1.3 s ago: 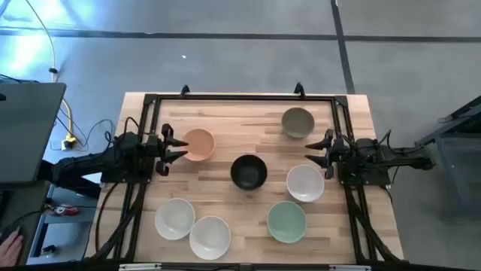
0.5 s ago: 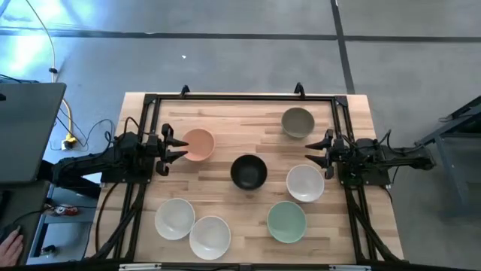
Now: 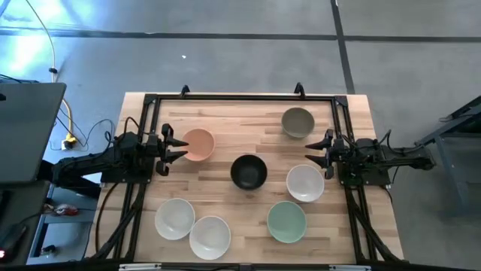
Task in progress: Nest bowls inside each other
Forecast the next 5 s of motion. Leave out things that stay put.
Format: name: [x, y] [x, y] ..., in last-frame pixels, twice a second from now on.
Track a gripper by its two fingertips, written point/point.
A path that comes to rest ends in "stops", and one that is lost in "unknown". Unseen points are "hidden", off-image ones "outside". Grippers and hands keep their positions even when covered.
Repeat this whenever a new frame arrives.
robot's right gripper: [304, 156]/[304, 147] [304, 156]/[304, 147] [304, 156]/[304, 147] [304, 156]/[304, 147] [304, 155]/[305, 146] [304, 155]/[305, 146] [304, 156]/[304, 147] [305, 150]/[306, 142] [305, 149]/[306, 142] [312, 149]/[311, 141] [305, 149]/[305, 140]

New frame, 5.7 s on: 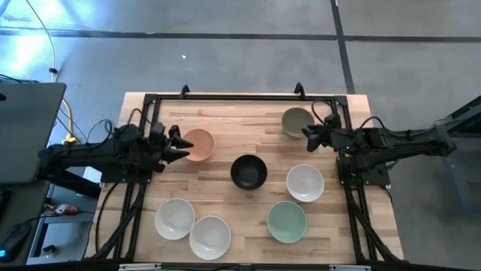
gray bowl: [298, 123] [298, 123] [298, 123] [298, 123] [298, 123] [298, 123] [298, 123] [298, 123] [297, 123] [290, 122] [283, 120]
robot's right gripper: [302, 128]/[308, 125] [314, 121]/[320, 123] [309, 111]/[317, 108] [309, 113]/[316, 111] [308, 108]/[315, 106] [307, 112]/[312, 108] [308, 110]/[314, 106] [304, 117]/[310, 113] [305, 115]/[306, 114] [303, 116]/[303, 116] [294, 111]/[294, 111]

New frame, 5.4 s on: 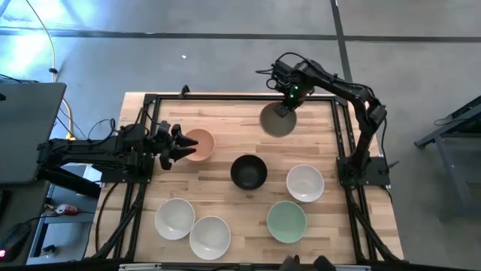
gray bowl: [278, 120] [265, 135] [256, 147] [252, 157] [247, 167] [249, 168] stops
robot's right gripper: [289, 112]/[289, 112] [276, 128]/[276, 128] [267, 142]/[267, 142] [264, 154]/[264, 154] [259, 159]/[259, 159] [262, 157]/[262, 157] [260, 162]/[260, 162] [260, 162]/[261, 161] [259, 163]/[263, 159] [260, 162]/[264, 160] [262, 159]/[264, 158]

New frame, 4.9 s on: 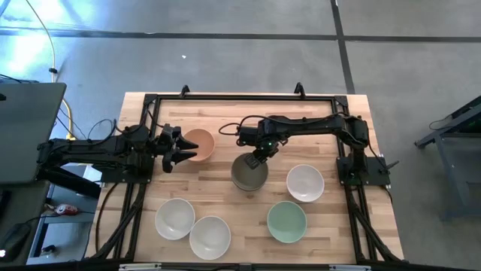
robot's left gripper: [199, 147]/[197, 154] [199, 147]/[197, 154] [199, 147]/[197, 154] [199, 147]/[197, 154] [199, 147]/[197, 154] [199, 147]/[197, 154] [193, 145]/[195, 150] [179, 132]/[185, 136] [181, 132]/[187, 137] [197, 135]/[200, 140] [205, 130]/[200, 136]
robot's right gripper: [262, 159]/[265, 157] [262, 158]/[262, 158] [260, 161]/[260, 161] [260, 161]/[260, 161] [259, 161]/[259, 161] [255, 163]/[261, 159] [258, 157]/[263, 151] [266, 136]/[270, 130] [268, 140]/[268, 132] [283, 142]/[280, 131] [281, 129]/[279, 119]

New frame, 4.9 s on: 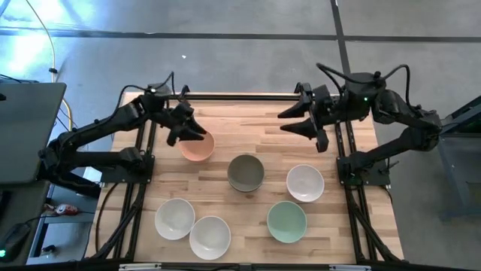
robot's left gripper: [206, 133]/[203, 138] [202, 108]/[198, 114] [200, 111]/[199, 114] [188, 117]/[191, 121] [175, 124]/[180, 127] [177, 131]/[182, 135] [179, 133]/[185, 137] [182, 134]/[188, 138] [185, 136]/[188, 137] [187, 136]/[187, 137] [193, 134]/[193, 134]
robot's right gripper: [281, 128]/[279, 118] [282, 129]/[279, 120] [286, 129]/[285, 121] [292, 132]/[293, 125] [293, 132]/[293, 125] [292, 129]/[293, 122] [293, 131]/[294, 124] [293, 131]/[294, 124] [293, 131]/[294, 124] [293, 131]/[294, 124] [296, 130]/[298, 122]

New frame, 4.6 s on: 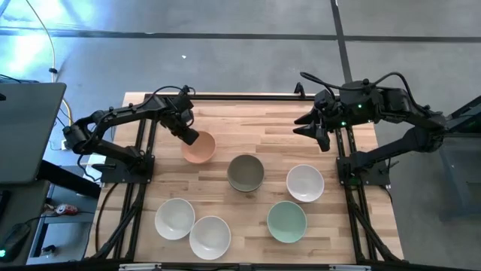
pink bowl: [198, 147] [205, 141] [213, 141] [226, 159] [240, 168] [246, 171] stops
robot's left gripper: [188, 138]/[188, 138] [197, 130]/[197, 130] [204, 130]/[204, 130] [218, 145]/[218, 145] [238, 153]/[238, 153] [239, 155]/[239, 155] [239, 154]/[239, 154] [239, 157]/[239, 157] [238, 155]/[240, 160] [238, 147]/[241, 156] [229, 131]/[230, 141]
robot's right gripper: [293, 131]/[294, 124] [297, 130]/[299, 122] [307, 122]/[310, 115] [314, 120]/[317, 113] [315, 122]/[319, 115] [316, 123]/[319, 116] [316, 123]/[319, 116] [316, 123]/[319, 116] [316, 124]/[319, 116] [319, 129]/[322, 123] [325, 138]/[329, 133]

